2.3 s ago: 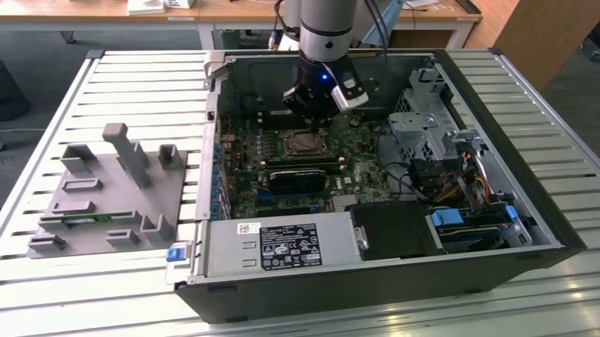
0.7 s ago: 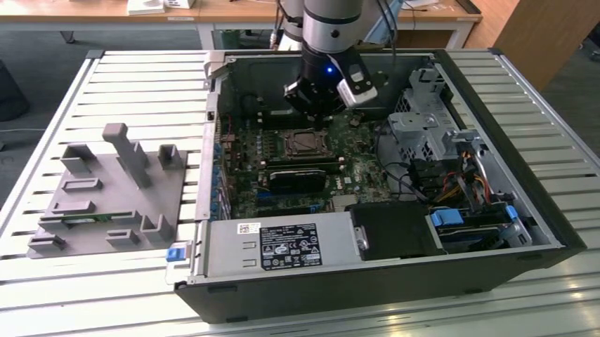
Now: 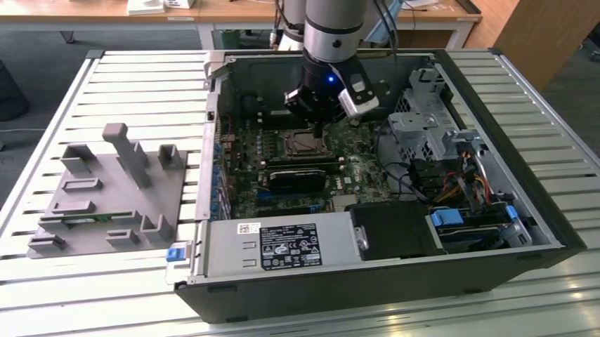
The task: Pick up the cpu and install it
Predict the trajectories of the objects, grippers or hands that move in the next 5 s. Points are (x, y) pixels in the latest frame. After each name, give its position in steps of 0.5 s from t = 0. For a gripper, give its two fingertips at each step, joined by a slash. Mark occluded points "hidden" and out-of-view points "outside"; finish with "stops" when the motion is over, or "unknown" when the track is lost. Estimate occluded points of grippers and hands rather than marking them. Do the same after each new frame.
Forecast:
gripper: (318, 142)/(317, 142) (318, 147)/(318, 147) (312, 149)/(311, 149) (303, 152)/(302, 152) (300, 154)/(299, 154) (299, 157)/(299, 157) (298, 159)/(298, 159) (293, 159)/(293, 159) stops

